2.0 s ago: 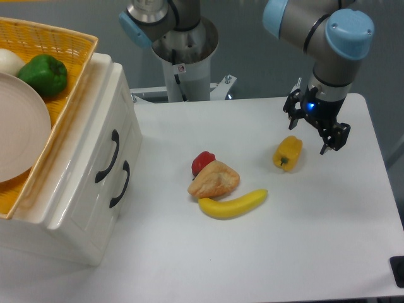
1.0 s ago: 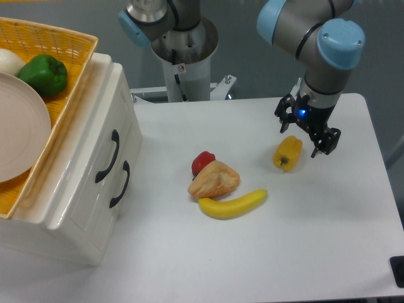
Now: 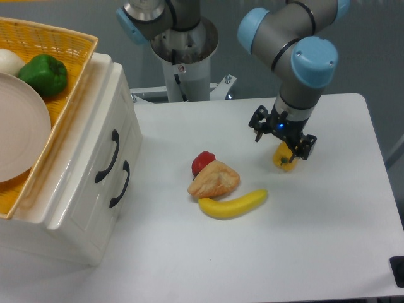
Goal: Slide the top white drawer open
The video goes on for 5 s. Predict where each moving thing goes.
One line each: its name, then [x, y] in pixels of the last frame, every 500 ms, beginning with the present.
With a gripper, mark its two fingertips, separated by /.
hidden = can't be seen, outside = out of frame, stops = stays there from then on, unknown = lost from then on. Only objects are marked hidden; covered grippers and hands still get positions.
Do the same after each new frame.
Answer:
gripper: [289, 160]/[259, 140] [269, 160]/[236, 146] [244, 163]/[208, 154] [209, 168]/[173, 161] [184, 164]/[147, 156] [169, 163]/[132, 153] [162, 165]/[125, 154] [155, 165]/[119, 153] [151, 168]/[115, 156] [148, 168]/[112, 155] [146, 168]/[110, 155]

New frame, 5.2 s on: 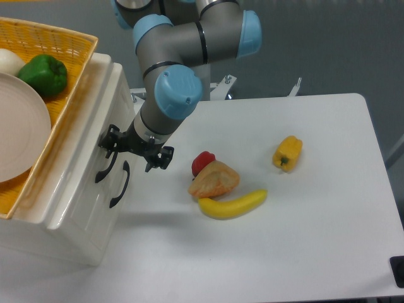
white drawer with black handle: [52, 148] [52, 148] [51, 148] [50, 148] [50, 148] [52, 148] [56, 149] [62, 150] [67, 152] [74, 154] [82, 156]
gripper: [145, 168]/[110, 155] [146, 168]/[110, 155] [146, 168]/[110, 155] [145, 168]/[109, 155] [145, 169]/[109, 156] [147, 171]/[111, 159] [151, 172]/[116, 159] [158, 173]/[123, 161] [161, 175]/[126, 164] [171, 177]/[135, 166] [180, 179]/[144, 169]

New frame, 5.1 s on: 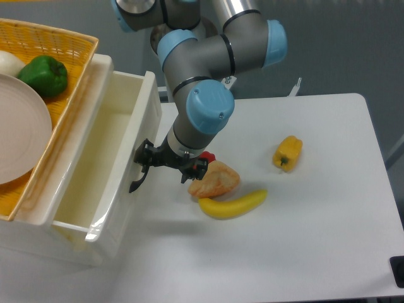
white drawer with black handle: [84, 157] [91, 158] [99, 159] [106, 161] [112, 162] [117, 164] [120, 165] [122, 165] [122, 165] [120, 165] [117, 165]
gripper: [181, 179]/[145, 169] [190, 180]/[154, 170] [197, 183]/[161, 173] [204, 184]/[168, 174] [210, 184]/[174, 175] [215, 186]/[179, 177] [218, 188]/[182, 179] [219, 187]/[183, 179] [219, 187]/[184, 179] [216, 187]/[181, 178] [213, 184]/[178, 175]

